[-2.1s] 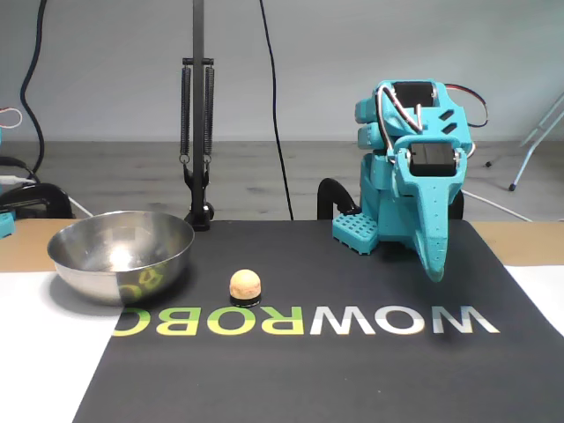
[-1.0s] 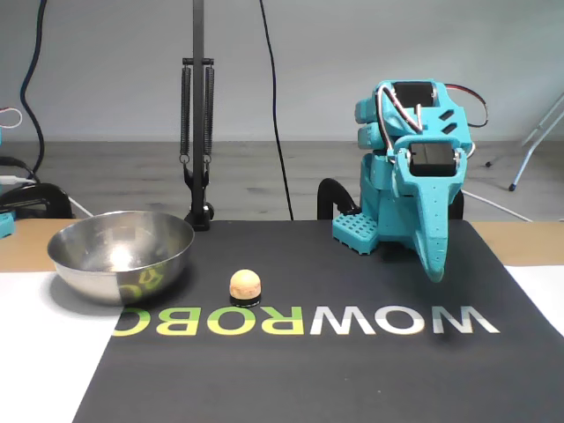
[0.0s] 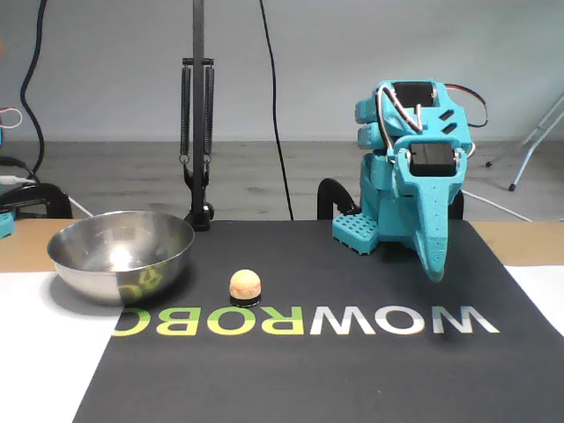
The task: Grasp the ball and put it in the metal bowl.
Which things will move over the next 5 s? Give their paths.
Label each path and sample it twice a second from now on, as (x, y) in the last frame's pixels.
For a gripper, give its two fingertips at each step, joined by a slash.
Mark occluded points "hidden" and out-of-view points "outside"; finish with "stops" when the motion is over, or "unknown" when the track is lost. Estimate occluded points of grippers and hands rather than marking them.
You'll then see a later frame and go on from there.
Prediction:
gripper: (435, 274)/(436, 271) (441, 274)/(442, 271) (441, 274)/(443, 271) (432, 256)/(434, 254) (431, 211)/(432, 212) (434, 219)/(437, 222) (399, 226)/(404, 229) (385, 224)/(392, 225) (378, 220)/(384, 221) (367, 217)/(373, 218) (347, 221)/(354, 222)

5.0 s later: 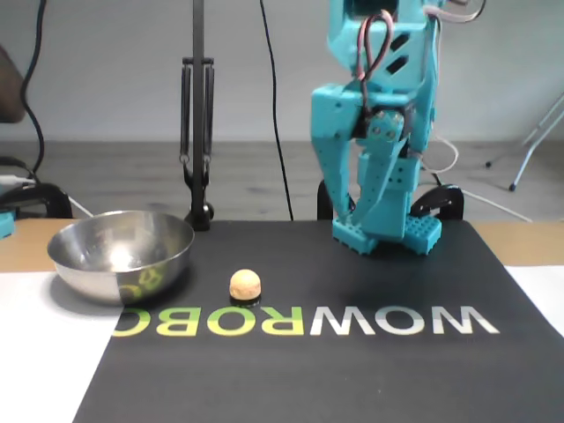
gripper: (347, 221)/(354, 222) (312, 215)/(318, 217) (283, 208)/(288, 209) (268, 217)/(272, 218) (257, 230)/(261, 232) (252, 234)/(258, 237) (253, 239)/(269, 246) (245, 242)/(260, 250) (242, 242)/(257, 250) (238, 251)/(268, 267) (240, 257)/(269, 274)

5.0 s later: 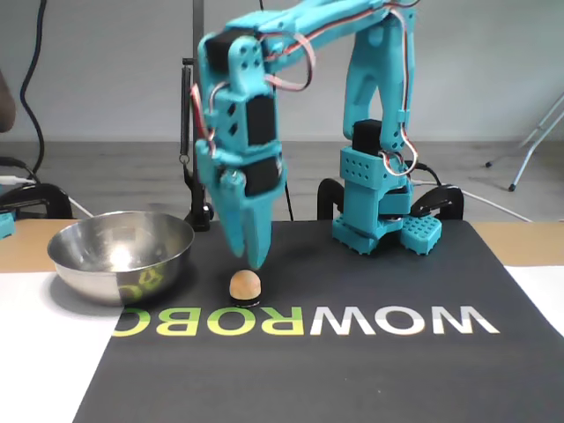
tan ball with black base: (245, 287) (245, 287) (245, 287) (245, 287) (245, 287) (246, 288) (247, 289) (246, 289) (247, 280) (249, 235) (219, 186)
gripper: (240, 257)/(269, 274) (234, 265)/(263, 282) (235, 264)/(275, 288) (238, 276)/(278, 300) (232, 282)/(270, 307) (237, 288)/(277, 312) (238, 289)/(279, 313) (238, 289)/(272, 310) (238, 289)/(271, 309) (246, 235)/(280, 253) (213, 179)/(238, 195)

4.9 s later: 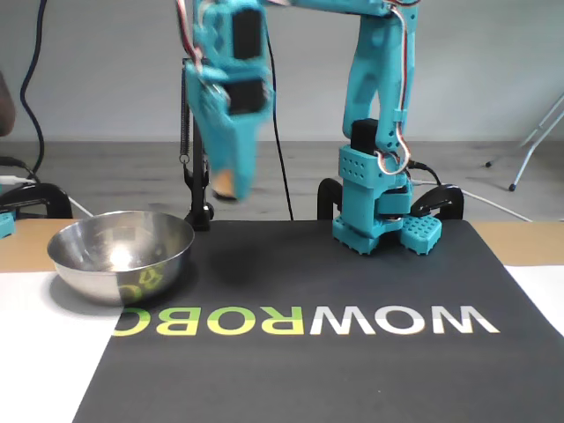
tan ball with black base: (227, 184) (187, 193) (146, 201) (121, 208) (119, 214) (116, 220) (112, 234) (107, 253) (102, 272) stops
gripper: (222, 187)/(250, 203) (169, 185)/(182, 201) (131, 201)/(136, 219) (129, 215)/(114, 235) (135, 223)/(93, 239) (124, 224)/(74, 235) (124, 224)/(73, 234) (124, 224)/(67, 235) (124, 223)/(64, 235) (124, 224)/(108, 227) (125, 226)/(125, 226)

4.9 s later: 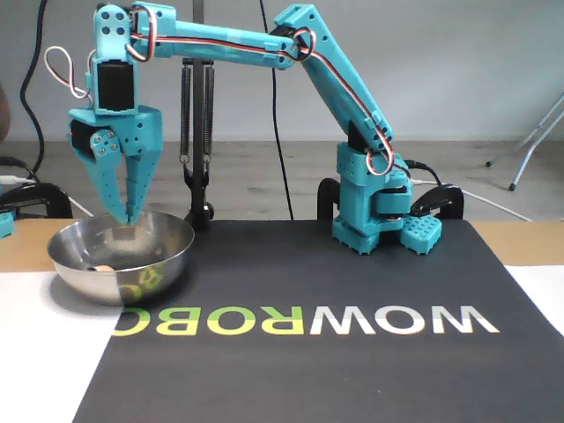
gripper: (124, 224)/(124, 224) (142, 213)/(142, 213) (245, 204)/(245, 204) (365, 241)/(365, 241) (438, 254)/(438, 254) (445, 293)/(445, 293) (441, 279)/(441, 279) (441, 263)/(441, 263) (430, 273)/(430, 273) stops

